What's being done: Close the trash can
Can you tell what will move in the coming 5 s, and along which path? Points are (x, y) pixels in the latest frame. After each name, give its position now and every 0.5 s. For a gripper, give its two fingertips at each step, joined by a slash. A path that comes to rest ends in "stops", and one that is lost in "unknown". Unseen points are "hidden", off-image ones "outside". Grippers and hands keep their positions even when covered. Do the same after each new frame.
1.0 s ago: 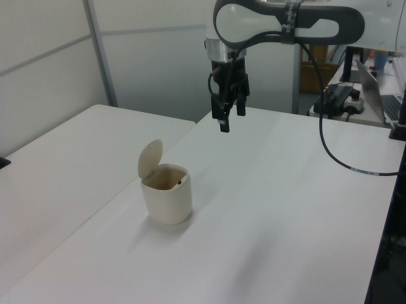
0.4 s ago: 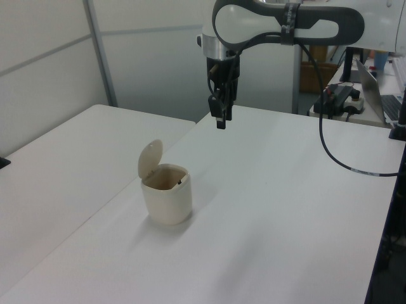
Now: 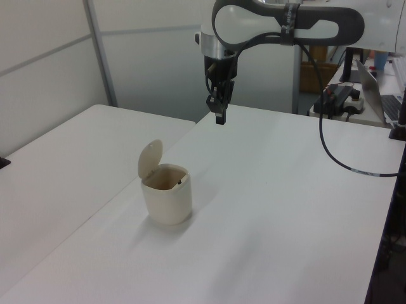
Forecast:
cream trash can lid: (150, 158) (150, 158) (150, 158) (152, 160) (160, 167) (165, 177) stops
gripper: (222, 122)/(221, 123) (177, 109)/(177, 109) (151, 123)/(151, 123) (147, 148)/(147, 148) (166, 162)/(166, 162) (177, 175)/(177, 175) (182, 171)/(181, 171) (210, 145)/(209, 145) (234, 131)/(233, 133) (241, 125)/(231, 136) (243, 119)/(228, 136)

